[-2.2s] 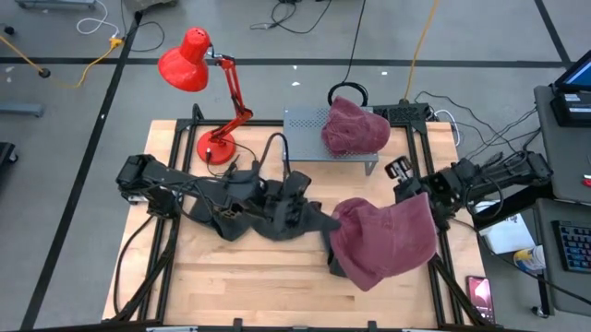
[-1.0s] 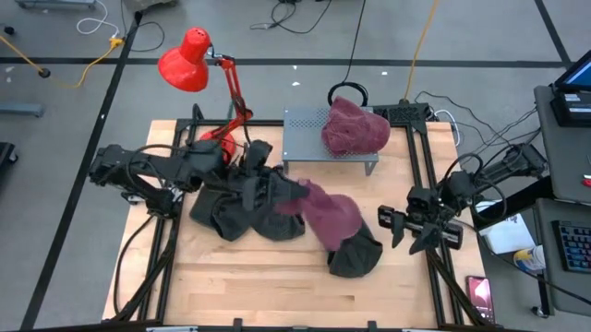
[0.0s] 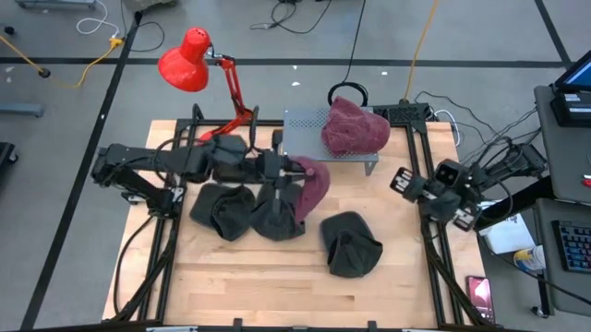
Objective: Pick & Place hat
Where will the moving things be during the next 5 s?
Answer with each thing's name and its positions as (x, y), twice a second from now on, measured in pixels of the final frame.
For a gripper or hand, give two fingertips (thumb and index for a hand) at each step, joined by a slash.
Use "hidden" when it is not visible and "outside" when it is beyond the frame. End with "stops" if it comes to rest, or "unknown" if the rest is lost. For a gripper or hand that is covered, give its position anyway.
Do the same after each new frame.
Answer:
maroon cap: (309, 188) (344, 166) (356, 136) (361, 117) (359, 115) (355, 118) (352, 121) stops
hand on the left: outside outside outside (356, 327)/(344, 317) (353, 326)/(334, 310) (341, 322)/(332, 315) (327, 317)/(332, 324) outside outside outside outside
robot's left gripper: (315, 174)/(315, 174) (349, 150)/(349, 150) (367, 118)/(367, 118) (371, 93)/(371, 93) (369, 102)/(369, 102) (353, 113)/(353, 114) (347, 106)/(348, 114) (329, 100)/(337, 117) (305, 144)/(316, 156) (282, 186)/(290, 201) (274, 218)/(275, 236)
robot's right gripper: (430, 202)/(414, 194) (436, 200)/(421, 189) (438, 205)/(423, 195) (431, 208)/(417, 197) (421, 210)/(407, 200) (420, 210)/(406, 200) (419, 211)/(406, 201) (420, 211)/(406, 201) (400, 207)/(389, 197) stops

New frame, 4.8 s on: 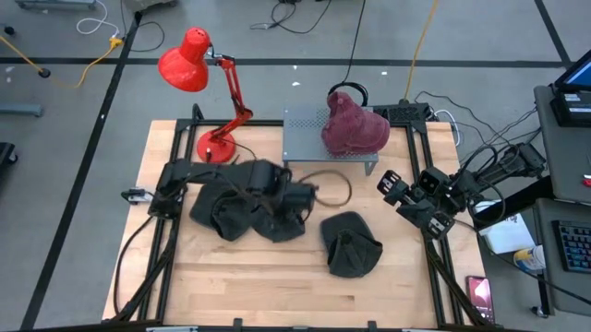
dark gray cap: (223, 211) (223, 211) (223, 211) (223, 211) (223, 213) (235, 223) (271, 255) (304, 281) (320, 268) (333, 260) (342, 265)
dark gray cap: (279, 210) (279, 210) (279, 210) (279, 210) (279, 210) (287, 210) (298, 214) (296, 219) stops
robot's left gripper: (279, 207)/(282, 225) (247, 224)/(245, 241) (208, 216)/(206, 236) (199, 216)/(198, 234) (201, 223)/(201, 230) (226, 236)/(226, 236) (269, 279)/(269, 280) (273, 310)/(273, 311) (287, 281)/(287, 281) (298, 277)/(298, 277) (303, 271)/(302, 272)
robot's right gripper: (398, 208)/(386, 199) (385, 204)/(376, 195) (367, 213)/(354, 194) (359, 217)/(346, 199) (369, 210)/(354, 192) (372, 208)/(356, 192) (371, 225)/(352, 211) (364, 261)/(347, 247) (366, 265)/(348, 250) (365, 283)/(342, 266) (365, 289)/(363, 288)

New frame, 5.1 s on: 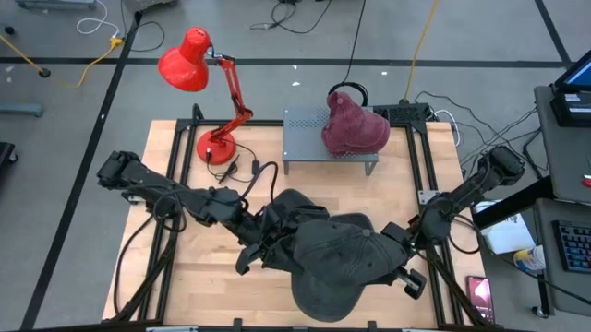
dark gray cap: (344, 267) (346, 249) (357, 244) (359, 232) (349, 207) (349, 195) (325, 194) (308, 199) (304, 211) (311, 215) (315, 212)
robot's left gripper: (304, 270)/(302, 271) (307, 258)/(306, 259) (293, 248)/(292, 253) (289, 232)/(291, 249) (305, 219)/(305, 235) (317, 206)/(316, 213) (305, 211)/(305, 211) (248, 203)/(248, 203) (263, 216)/(263, 216) (281, 211)/(281, 211) (280, 206)/(280, 206)
robot's right gripper: (365, 288)/(364, 287) (374, 268)/(374, 268) (378, 258)/(378, 258) (379, 246)/(379, 246) (362, 219)/(361, 219) (359, 214)/(359, 213) (353, 247)/(346, 234) (341, 237)/(338, 226) (332, 212)/(328, 205) (343, 236)/(334, 229) (362, 247)/(350, 241)

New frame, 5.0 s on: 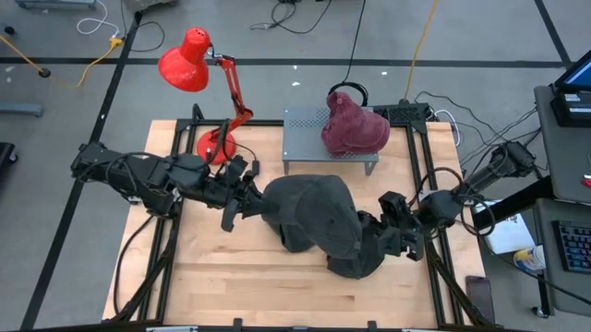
dark gray cap: (315, 212) (313, 206) (319, 208) (351, 181) (305, 144) (293, 120) (303, 118) stops
robot's left gripper: (280, 206)/(280, 206) (282, 201)/(282, 201) (280, 206)/(279, 211) (274, 211)/(275, 218) (274, 210)/(275, 219) (277, 197)/(279, 204) (278, 190)/(281, 196) (278, 189)/(281, 195) (279, 184)/(282, 190) stops
robot's right gripper: (362, 247)/(350, 241) (356, 241)/(355, 240) (365, 216)/(365, 215) (347, 173)/(347, 173) (301, 124)/(301, 123) (289, 102)/(289, 102) (308, 106)/(308, 106) (309, 110)/(309, 110) (314, 112)/(314, 111) (315, 109)/(315, 109) (324, 116)/(324, 116)

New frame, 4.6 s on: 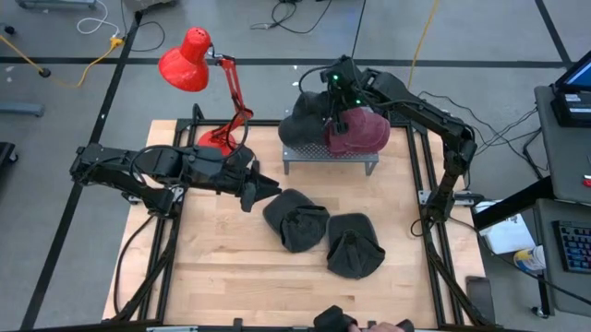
hand on the right: (352, 326)/(380, 325) (359, 325)/(377, 327) (365, 324)/(374, 329) (355, 320)/(362, 328) (341, 316)/(348, 327) (346, 318)/(353, 328) outside outside outside outside outside
robot's right gripper: (317, 108)/(316, 107) (325, 119)/(325, 118) (329, 120)/(327, 108) (315, 112)/(317, 96) (310, 125)/(311, 111) (314, 121)/(314, 107) (316, 138)/(320, 123) (341, 196)/(350, 185) (367, 214)/(379, 207) (365, 229)/(376, 225) (357, 237)/(366, 235)

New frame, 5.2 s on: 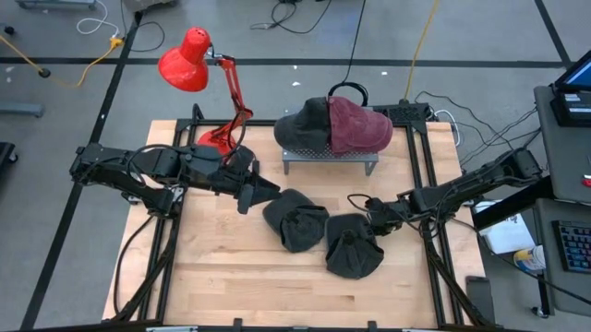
dark gray cap: (353, 246) (350, 243) (347, 240) (346, 225) (344, 200) (336, 153) (332, 137) (333, 143) (333, 162) (329, 163) (325, 163)
robot's left gripper: (280, 188)/(282, 194) (280, 188)/(282, 194) (280, 186)/(283, 191) (280, 178)/(284, 180) (284, 172)/(286, 175) (286, 166)/(287, 171) (283, 178)/(277, 180) (279, 189)/(265, 183) (302, 188)/(281, 177) (308, 190)/(285, 181) (304, 186)/(292, 181)
robot's right gripper: (358, 238)/(366, 236) (362, 238)/(362, 238) (359, 231)/(359, 230) (360, 219)/(360, 219) (360, 195)/(360, 195) (363, 144)/(363, 144) (352, 130)/(352, 129) (372, 140)/(372, 140) (368, 160)/(368, 159) (361, 156)/(362, 156) (352, 166)/(353, 165)

